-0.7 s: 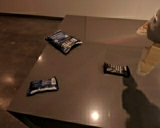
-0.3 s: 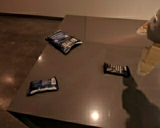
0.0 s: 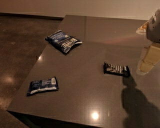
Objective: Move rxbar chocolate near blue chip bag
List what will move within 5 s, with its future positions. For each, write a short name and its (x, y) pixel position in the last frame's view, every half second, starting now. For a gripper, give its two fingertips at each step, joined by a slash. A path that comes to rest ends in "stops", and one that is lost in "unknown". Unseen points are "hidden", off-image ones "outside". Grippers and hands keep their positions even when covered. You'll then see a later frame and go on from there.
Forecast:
black chocolate RXBAR: (117, 70) (117, 70) (117, 70) (117, 70) (117, 70) (117, 70) (117, 70) (115, 68) (105, 64) (94, 60) (86, 56)
robot gripper: (141, 73)/(138, 32) (135, 74)/(132, 36) (129, 76)/(126, 42) (127, 79)/(124, 48) (125, 81)/(122, 53) (123, 81)/(120, 58) (122, 78)/(120, 64) (119, 73)/(118, 64) (110, 69)/(109, 61) (99, 64)/(98, 57) (90, 61)/(90, 54)

